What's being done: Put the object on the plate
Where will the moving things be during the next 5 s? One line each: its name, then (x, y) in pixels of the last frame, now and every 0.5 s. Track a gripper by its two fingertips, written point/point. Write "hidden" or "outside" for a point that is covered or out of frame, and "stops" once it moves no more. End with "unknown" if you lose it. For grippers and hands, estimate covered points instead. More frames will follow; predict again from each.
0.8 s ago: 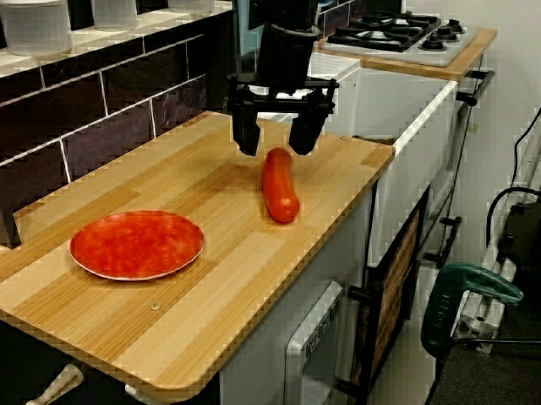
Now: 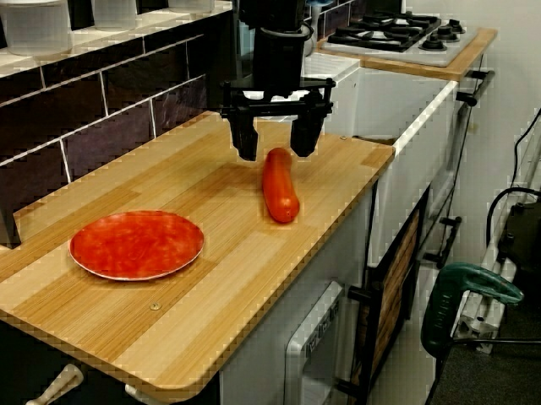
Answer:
red toy sausage: (279, 186) (278, 186) (276, 186) (275, 186) (264, 166) (250, 141) (208, 150) (159, 169) (136, 190) (152, 217) (153, 228)
black robot gripper: (249, 159)/(302, 156) (246, 172)/(300, 168) (244, 185)/(298, 181) (241, 197)/(295, 193) (234, 180)/(285, 175) (226, 156)/(272, 149) (182, 168)/(231, 158) (130, 188)/(182, 177) (106, 210)/(159, 198) (123, 234)/(173, 223) (124, 241)/(178, 229)

